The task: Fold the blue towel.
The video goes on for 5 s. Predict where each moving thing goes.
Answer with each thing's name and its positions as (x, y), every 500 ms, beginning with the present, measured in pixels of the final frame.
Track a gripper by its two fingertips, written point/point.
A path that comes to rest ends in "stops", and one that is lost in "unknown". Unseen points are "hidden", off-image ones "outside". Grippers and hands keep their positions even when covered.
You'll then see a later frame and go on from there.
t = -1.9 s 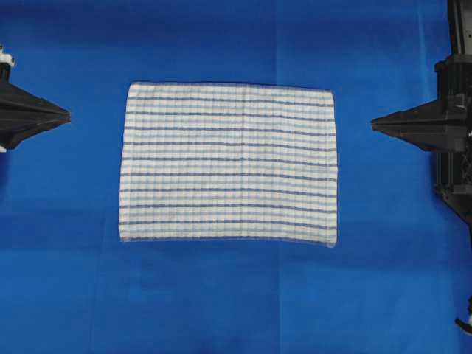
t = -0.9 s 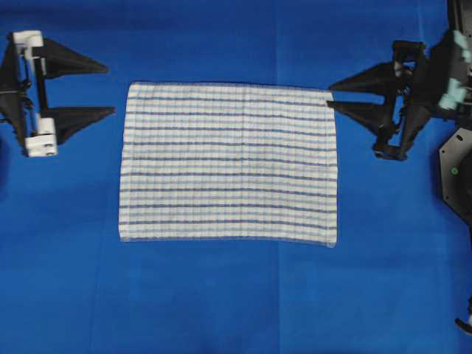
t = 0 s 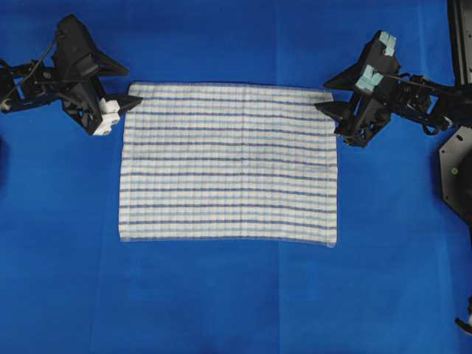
blue striped towel: (229, 163) (229, 162) (229, 161) (229, 160) (229, 160) (229, 163) (229, 176) (229, 195) (229, 198) stops
robot's left gripper: (126, 70)/(142, 102) (128, 72)/(144, 102) (135, 85)/(138, 90) (136, 88)/(139, 92) (134, 86)/(136, 90) (138, 86)/(140, 90) (133, 126)/(134, 131) (129, 173)/(128, 178) (125, 208)/(125, 213) (131, 214)/(130, 222) (128, 191)/(122, 233)
robot's right gripper: (314, 110)/(333, 80) (319, 112)/(339, 84) (327, 103)/(333, 95) (324, 104)/(330, 95) (327, 99)/(333, 91) (326, 107)/(332, 98) (333, 141)/(336, 130) (337, 183)/(339, 172) (339, 211)/(340, 200) (333, 223)/(335, 210) (333, 243)/(335, 203)

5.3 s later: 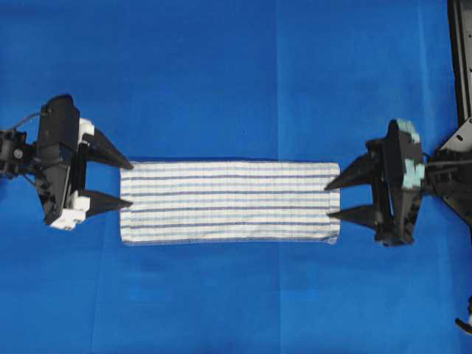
blue striped towel: (229, 201) (229, 201) (229, 201) (229, 200) (229, 199) (231, 194) (237, 176) (253, 146) (275, 130) (275, 133) (252, 142)
robot's left gripper: (130, 165)/(129, 207) (134, 146)/(135, 187) (133, 138)/(140, 175) (130, 160)/(131, 166) (132, 161)/(132, 166) (129, 155)/(129, 160) (175, 189)/(176, 194) (233, 209)/(233, 215) (294, 223)/(294, 229) (291, 222)/(291, 228) (247, 221)/(246, 227)
robot's right gripper: (329, 225)/(331, 183) (320, 185)/(329, 146) (318, 179)/(331, 144) (322, 170)/(326, 157) (320, 169)/(324, 158) (322, 169)/(325, 157) (298, 127)/(302, 116) (286, 64)/(292, 53) (292, 39)/(299, 29) (275, 45)/(281, 34) (228, 47)/(233, 36)

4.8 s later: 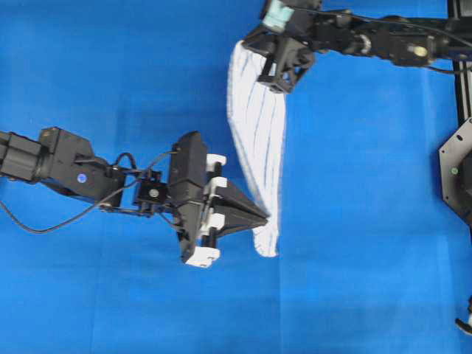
blue striped towel: (260, 136) (241, 150) (231, 152) (228, 153) (228, 153) (228, 153) (228, 153) (228, 153) (228, 152) (227, 149) (227, 147)
robot's left gripper: (267, 219)/(267, 224) (231, 229)/(230, 234) (215, 221)/(216, 242) (180, 218)/(179, 265) (167, 151)/(170, 196) (171, 82)/(181, 128) (183, 36)/(199, 78) (187, 20)/(207, 56) (191, 29)/(210, 62) (204, 50)/(206, 54) (207, 43)/(209, 47)
robot's right gripper: (244, 47)/(250, 37) (215, 55)/(221, 44) (209, 66)/(224, 36) (207, 65)/(225, 27) (245, 68)/(263, 28) (275, 77)/(293, 36) (260, 69)/(280, 31) (256, 67)/(279, 34) (254, 71)/(277, 40) (260, 66)/(267, 56) (256, 61)/(263, 51)

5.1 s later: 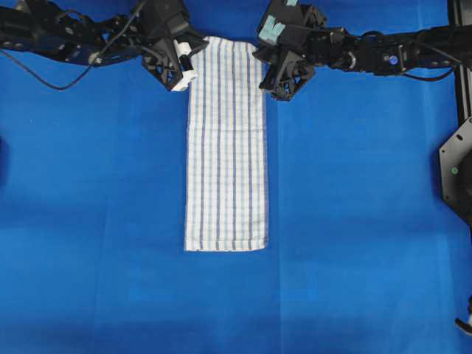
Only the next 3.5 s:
blue striped towel: (226, 146) (226, 157) (226, 180) (226, 195) (226, 200) (226, 201) stops
robot's left gripper: (206, 40)/(208, 44) (201, 62)/(203, 66) (203, 134)/(203, 140) (198, 213)/(197, 218) (198, 235)/(197, 241) (200, 230)/(195, 258) (180, 217)/(170, 262) (130, 179)/(119, 226)
robot's right gripper: (255, 58)/(262, 48) (253, 76)/(259, 65) (259, 142)/(264, 129) (260, 200)/(263, 187) (258, 220)/(261, 206) (256, 235)/(262, 209) (268, 241)/(275, 194) (322, 216)/(324, 165)

